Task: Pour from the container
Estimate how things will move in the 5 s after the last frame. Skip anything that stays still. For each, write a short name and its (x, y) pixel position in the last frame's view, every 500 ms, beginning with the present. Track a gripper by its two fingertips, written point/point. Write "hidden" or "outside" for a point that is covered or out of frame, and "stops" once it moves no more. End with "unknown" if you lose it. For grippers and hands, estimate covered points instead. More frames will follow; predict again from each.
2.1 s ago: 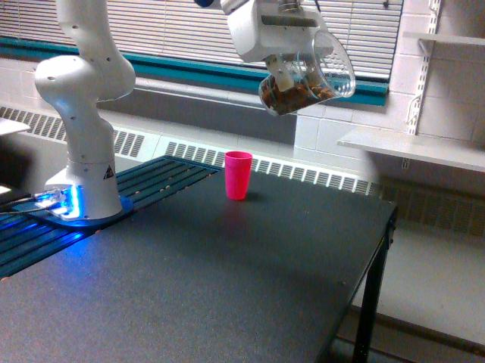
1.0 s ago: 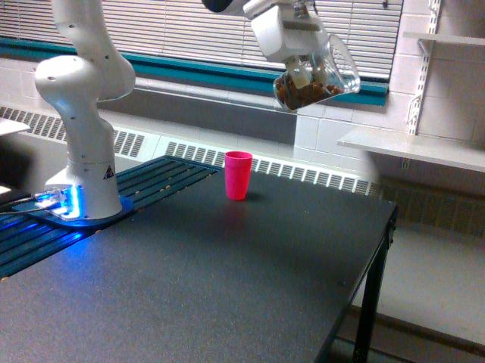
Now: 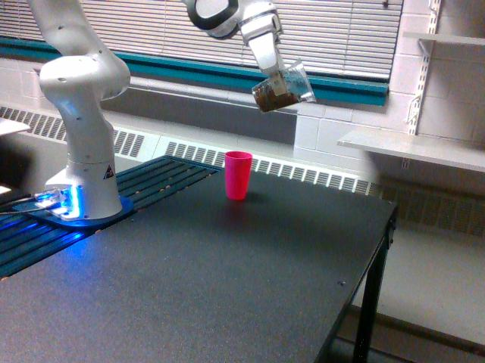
clear plastic cup: (284, 88) (269, 91) (253, 98) (242, 101) (239, 105) (238, 107) (237, 109) (235, 111) (234, 113) (232, 117) (230, 119)
brown snack pieces: (274, 99) (259, 101) (244, 107) (234, 111) (230, 114) (230, 116) (230, 117) (230, 119) (229, 121) (228, 124) (228, 126)
gripper: (282, 97)/(282, 97) (267, 99)/(267, 99) (251, 105)/(251, 105) (242, 108)/(242, 107) (238, 112)/(238, 111) (236, 115)/(237, 114) (236, 116)/(237, 116) (235, 117)/(236, 116) (232, 118)/(233, 117) (229, 122)/(231, 121) (228, 124)/(229, 123)

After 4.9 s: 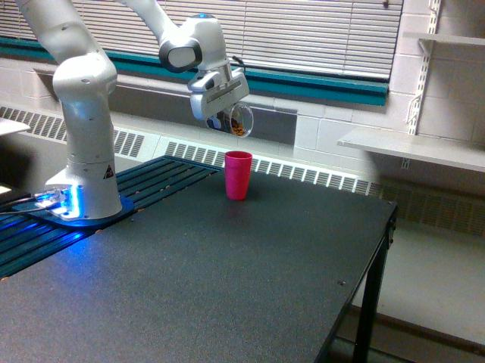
clear plastic cup: (230, 119) (229, 122) (228, 125) (228, 127) (228, 128) (228, 129) stops
brown snack pieces: (228, 126) (228, 129) (227, 132) (228, 135) (229, 136) (229, 138) (229, 140) (230, 143) (231, 146) (232, 149) (233, 152)
gripper: (228, 123)/(230, 122) (225, 128)/(227, 126) (224, 130)/(226, 128) (224, 130)/(226, 129) (224, 132)/(226, 131) stops

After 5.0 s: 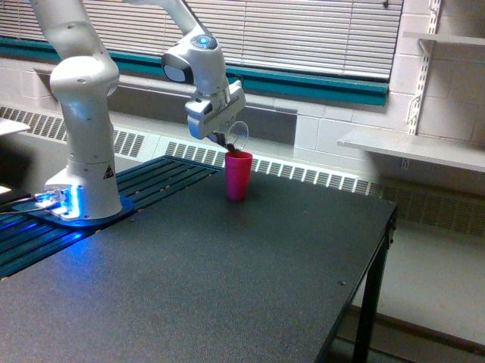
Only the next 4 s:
clear plastic cup: (228, 132) (230, 132) (232, 131) (233, 130) (233, 130) (234, 131) (236, 130) stops
brown snack pieces: (233, 152) (234, 160) (236, 167) (236, 168) (237, 169) (237, 172) hidden hidden hidden

